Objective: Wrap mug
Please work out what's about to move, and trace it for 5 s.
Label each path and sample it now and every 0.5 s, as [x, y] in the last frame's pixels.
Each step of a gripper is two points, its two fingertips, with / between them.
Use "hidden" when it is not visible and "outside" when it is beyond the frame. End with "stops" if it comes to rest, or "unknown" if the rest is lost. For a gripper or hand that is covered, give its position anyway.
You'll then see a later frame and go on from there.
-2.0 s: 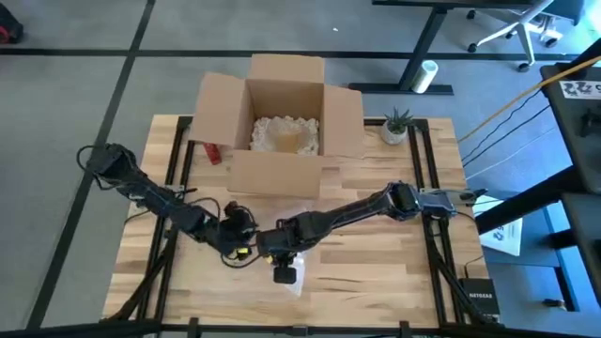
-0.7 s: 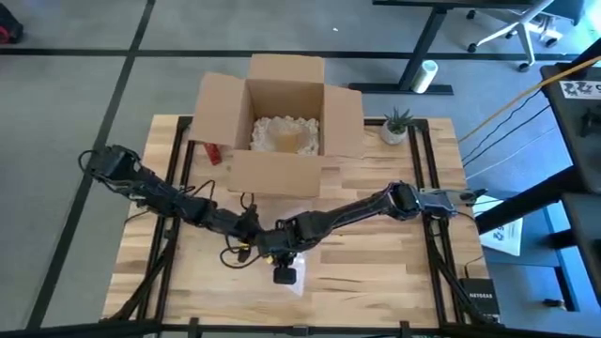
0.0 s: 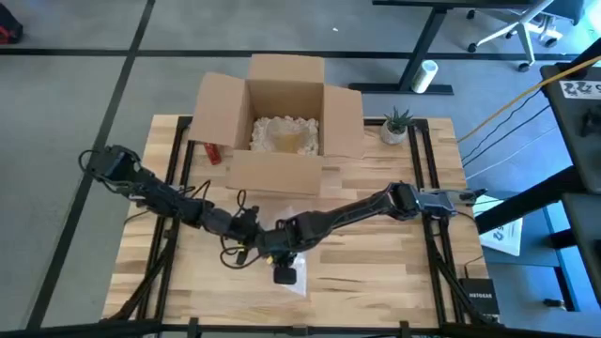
left gripper: [279, 245]/[278, 248] [278, 245]/[277, 248] [277, 245]/[276, 249] [271, 239]/[269, 244] [262, 238]/[261, 241] [265, 249]/[264, 253] [266, 249]/[266, 253] [256, 240]/[254, 243] [255, 234]/[254, 239] [266, 237]/[265, 244] [266, 240]/[265, 246]

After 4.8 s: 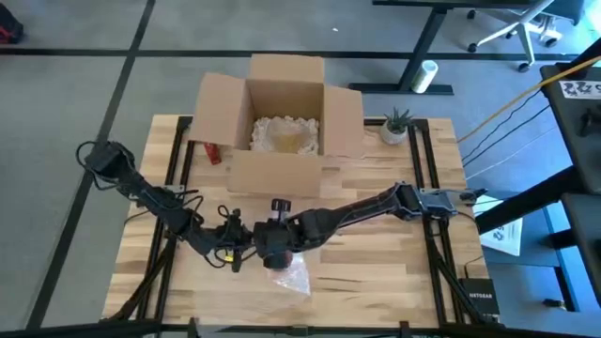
left gripper: [266, 238]/[265, 245] [266, 242]/[265, 247] [266, 245]/[265, 249] [267, 248]/[266, 252] [271, 252]/[270, 256] [277, 252]/[276, 256] [269, 250]/[268, 253] [244, 251]/[243, 253] [230, 255]/[229, 257] [224, 257]/[224, 259] [219, 259]/[218, 261]
right gripper: [285, 247]/[285, 254] [282, 251]/[282, 257] [279, 254]/[279, 260] [278, 257]/[278, 263] [282, 256]/[282, 262] [281, 260]/[281, 266] [278, 265]/[278, 271] [276, 265]/[276, 271] [286, 269]/[286, 275] [310, 283]/[310, 288] [334, 297]/[334, 301]

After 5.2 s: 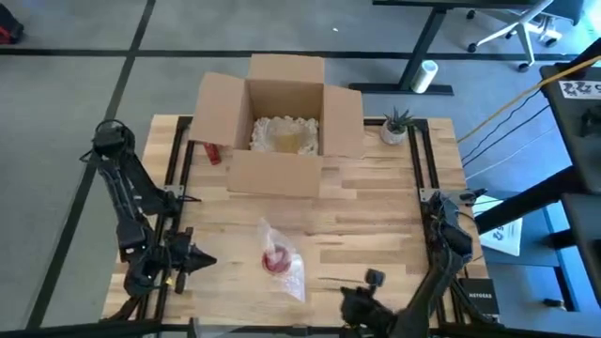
clear bubble wrap sheet: [227, 284] [227, 284] [227, 284] [227, 284] [227, 284] [242, 284] [257, 285] [269, 285] [273, 285] [276, 282] [277, 279]
left gripper: [217, 260]/[216, 262] [220, 255]/[219, 257] [217, 249]/[216, 251] [206, 246]/[205, 253] [208, 251]/[208, 258] [237, 249]/[236, 254] [265, 248]/[264, 251] [278, 253]/[277, 256] [286, 236]/[285, 244] [271, 234]/[271, 243] [250, 236]/[250, 246]
right gripper: [344, 302]/[344, 306] [334, 272]/[334, 275] [325, 249]/[325, 252] [319, 246]/[319, 249] [316, 251]/[316, 253] [306, 253]/[307, 256] [297, 256]/[298, 259] [288, 247]/[288, 250] [283, 259]/[284, 261] [279, 260]/[280, 263] [275, 259]/[276, 263]

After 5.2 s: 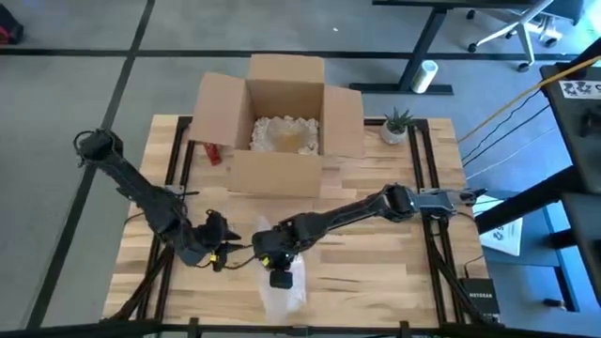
clear bubble wrap sheet: [282, 260] [280, 263] [277, 264] [272, 266] [266, 266] [267, 265] [270, 265] stops
left gripper: [241, 237]/[241, 247] [261, 265]/[259, 276] [262, 265]/[259, 276] [246, 268]/[245, 279] [233, 269]/[232, 278] [231, 267]/[230, 276] [231, 264]/[231, 273] [231, 261]/[231, 271] [242, 246]/[243, 255] [254, 259]/[253, 270] [266, 267]/[264, 278]
right gripper: [273, 259]/[274, 263] [273, 260]/[274, 264] [269, 262]/[270, 265] [266, 262]/[267, 266] [261, 263]/[262, 266] [262, 263]/[263, 267] [265, 263]/[266, 267] [267, 263]/[268, 267] [267, 263]/[268, 267] [268, 263]/[269, 267] [277, 260]/[278, 264]

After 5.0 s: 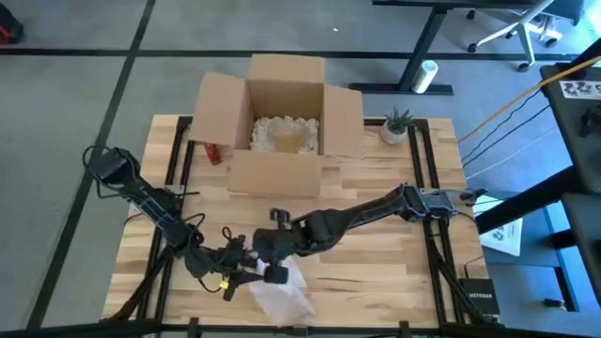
clear bubble wrap sheet: [273, 264] [273, 264] [271, 263] [262, 262] [262, 262] [265, 261] [265, 260] [266, 259] [264, 255] [262, 250] [263, 248]
clear bubble wrap sheet: [279, 283] [280, 284] [278, 283] [269, 280] [269, 279] [267, 275] [267, 274] [269, 272] [266, 266] [264, 262] [262, 261]
left gripper: [266, 267]/[264, 278] [261, 274]/[259, 285] [249, 278]/[247, 289] [248, 280]/[247, 290] [255, 274]/[254, 285] [256, 268]/[255, 279] [258, 265]/[256, 277] [250, 262]/[248, 273] [236, 266]/[236, 271] [247, 261]/[247, 264] [254, 251]/[254, 254]
right gripper: [277, 260]/[278, 264] [271, 267]/[272, 271] [264, 267]/[265, 271] [254, 262]/[255, 266] [254, 264]/[255, 268] [262, 261]/[263, 265] [264, 266]/[264, 270] [261, 263]/[262, 267] [256, 257]/[257, 260] [254, 254]/[255, 258] [267, 254]/[268, 258]

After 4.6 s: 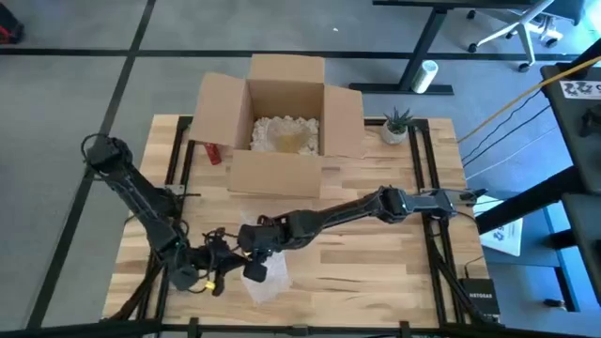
left gripper: [251, 259]/[251, 262] [255, 249]/[255, 252] [254, 249]/[254, 252] [252, 251]/[252, 254] [256, 244]/[256, 247] [260, 238]/[260, 241] stops
right gripper: [254, 253]/[254, 257] [270, 254]/[271, 258] [297, 277]/[298, 281] [336, 268]/[337, 272] [317, 265]/[318, 269] [273, 269]/[274, 272] [281, 254]/[282, 260] [283, 248]/[282, 258] [279, 247]/[278, 257] [274, 247]/[272, 255] [266, 246]/[266, 251]

